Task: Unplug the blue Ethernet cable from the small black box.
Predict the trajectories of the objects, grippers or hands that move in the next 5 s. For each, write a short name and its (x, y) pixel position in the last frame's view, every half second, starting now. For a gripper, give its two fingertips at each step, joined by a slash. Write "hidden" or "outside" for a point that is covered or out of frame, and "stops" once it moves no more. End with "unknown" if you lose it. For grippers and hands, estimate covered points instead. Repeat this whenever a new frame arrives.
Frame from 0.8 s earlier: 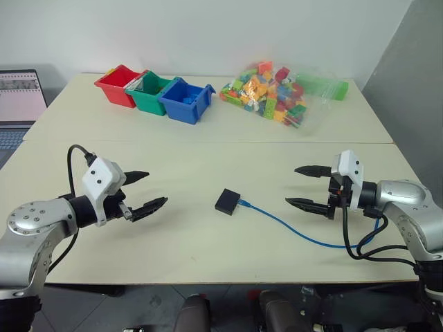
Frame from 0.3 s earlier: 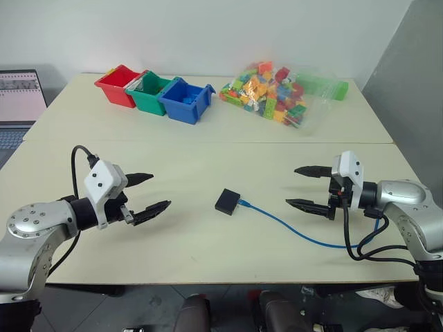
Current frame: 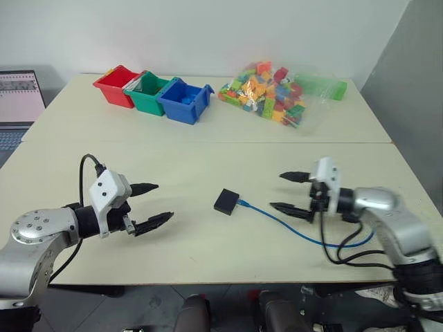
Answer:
small black box: (228, 201) (228, 201) (228, 201) (216, 196) (210, 195) (209, 197) (207, 202) (204, 210) (202, 214) stops
blue Ethernet cable: (323, 239) (323, 239) (323, 239) (316, 223) (313, 216) (312, 216) (310, 218) (307, 220) stops
left gripper: (159, 186)/(174, 213) (174, 202)/(183, 234) (178, 206)/(187, 235) (195, 197)/(203, 215) (204, 195)/(209, 203) (205, 197)/(210, 201) (205, 201)/(208, 207) (204, 208)/(205, 215) (203, 212)/(204, 220) stops
right gripper: (279, 176)/(269, 203) (252, 190)/(242, 211) (244, 199)/(242, 205) (232, 186)/(232, 193) (226, 181)/(226, 189) (225, 182)/(226, 189) (223, 187)/(223, 196) (221, 194)/(219, 207) (219, 199)/(216, 213) (219, 199)/(216, 211) (219, 203)/(219, 209)

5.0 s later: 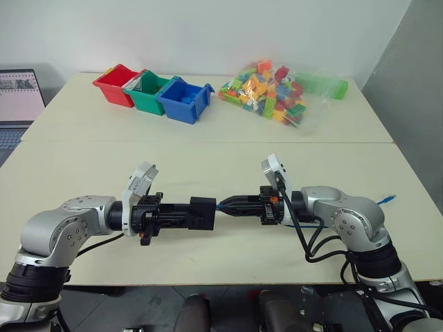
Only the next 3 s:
small black box: (202, 214) (202, 216) (198, 203) (194, 191) (174, 174) (153, 165) (140, 160)
blue Ethernet cable: (307, 223) (307, 228) (320, 222) (332, 216) (333, 213) (335, 215) (336, 216)
left gripper: (202, 212)/(203, 219) (202, 213)/(203, 221) (199, 201)/(201, 208) (195, 189)/(198, 196) (172, 175)/(181, 181) (145, 170)/(162, 175) (129, 172)/(152, 176)
right gripper: (219, 203)/(219, 209) (224, 207)/(224, 214) (251, 182)/(249, 186) (278, 157)/(274, 159) (272, 144)/(261, 155) (249, 156)/(240, 172) (237, 166)/(229, 185)

